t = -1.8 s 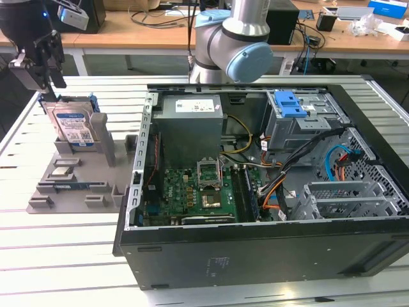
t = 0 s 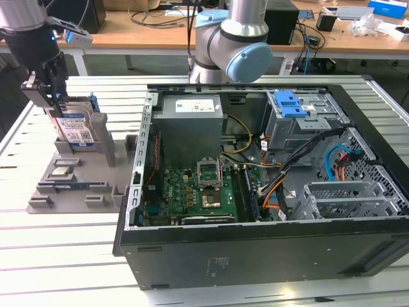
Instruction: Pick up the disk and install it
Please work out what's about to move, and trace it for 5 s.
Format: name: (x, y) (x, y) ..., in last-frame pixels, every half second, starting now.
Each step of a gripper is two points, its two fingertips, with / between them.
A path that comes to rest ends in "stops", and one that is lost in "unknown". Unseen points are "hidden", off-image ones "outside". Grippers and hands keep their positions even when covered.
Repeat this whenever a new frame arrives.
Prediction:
hard disk in blue caddy: (75, 123) (76, 123) (76, 123) (76, 123) (76, 123) (76, 123) (74, 119) (73, 115) (71, 111) (70, 107) (68, 104)
gripper: (65, 104)/(59, 117) (67, 108)/(61, 121) (67, 108)/(61, 121) (67, 108)/(61, 121) (66, 111)/(62, 119) (66, 112)/(62, 120) (65, 109)/(61, 117) (63, 103)/(59, 111) (61, 99)/(57, 107) (60, 95)/(56, 103) (57, 89)/(53, 97)

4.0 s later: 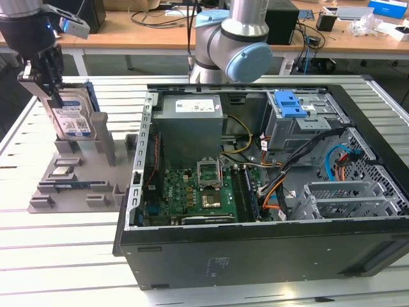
hard disk in blue caddy: (71, 111) (70, 107) (68, 104) (67, 98) (65, 92) (62, 86) (59, 76) (56, 68) (54, 61) (49, 51) (45, 42)
gripper: (61, 99)/(57, 107) (60, 95)/(56, 103) (57, 89)/(53, 97) (56, 85)/(51, 92) (52, 77)/(48, 84) (50, 70)/(45, 78) (45, 59)/(40, 66) (42, 51)/(37, 58) (39, 44)/(33, 51) (34, 33)/(28, 40) (29, 19)/(22, 26)

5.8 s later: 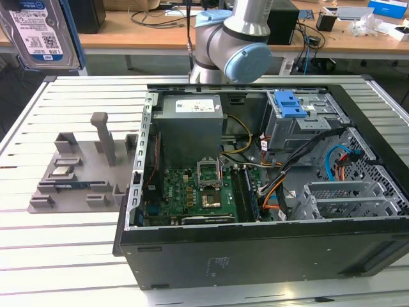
hard disk in blue caddy: (38, 27) (40, 27) (41, 27) (52, 27) (67, 27) (81, 27) (95, 27) (109, 27) (126, 27) (146, 27) (161, 27)
gripper: (22, 2)/(15, 9) (22, 2)/(15, 8) (24, 3)/(17, 9) (40, 4)/(34, 10) (55, 4)/(49, 11) (69, 5)/(64, 11) (81, 5)/(77, 11) (100, 6)/(96, 12) (114, 6)/(111, 12) (133, 7)/(131, 13) (152, 7)/(151, 13)

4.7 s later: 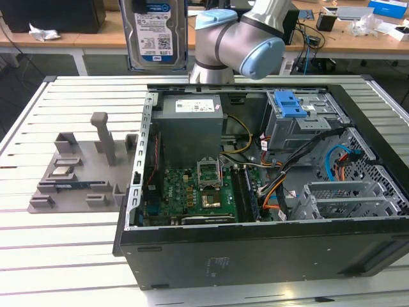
hard disk in blue caddy: (155, 27) (165, 27) (178, 27) (192, 27) (214, 27) (236, 27) (251, 29) (259, 33) (263, 38) (265, 42) (268, 45)
gripper: (143, 7)/(142, 13) (157, 7)/(156, 13) (170, 8)/(170, 14) (185, 8)/(185, 14) (207, 9)/(208, 15) (231, 9)/(234, 15) (246, 10)/(249, 16) (250, 13)/(253, 19) (254, 19)/(257, 26) (256, 23)/(260, 30) (259, 26)/(263, 34)

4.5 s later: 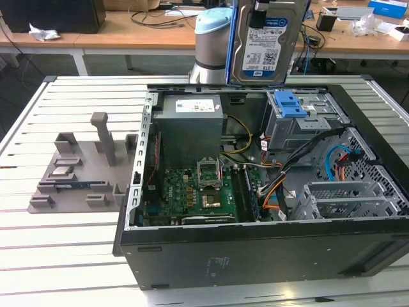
hard disk in blue caddy: (265, 42) (268, 45) (271, 48) (273, 51) (275, 54) (278, 57) (281, 61) (285, 67) (288, 72) (292, 78) (296, 83)
gripper: (256, 23)/(260, 30) (259, 26)/(263, 34) (261, 28)/(265, 36) (262, 31)/(267, 39) (264, 33)/(269, 41) (268, 37)/(272, 46) (271, 41)/(275, 50) (274, 46)/(279, 55) (276, 50)/(282, 60) (281, 57)/(286, 67) (285, 63)/(291, 74)

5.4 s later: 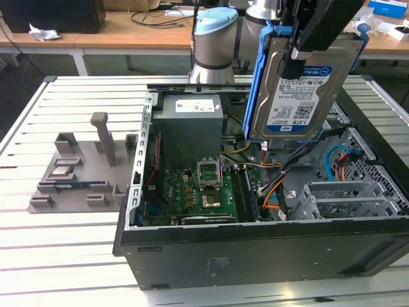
hard disk in blue caddy: (300, 89) (308, 98) (318, 106) (332, 112) (350, 119) (365, 128) (378, 137) (384, 143) (385, 146) (384, 148) (382, 149)
gripper: (289, 69)/(295, 81) (294, 77)/(301, 90) (302, 85)/(310, 99) (319, 90)/(328, 104) (338, 96)/(348, 110) (356, 106)/(368, 122) (365, 114)/(377, 129) (370, 121)/(382, 137) (373, 123)/(385, 139) stops

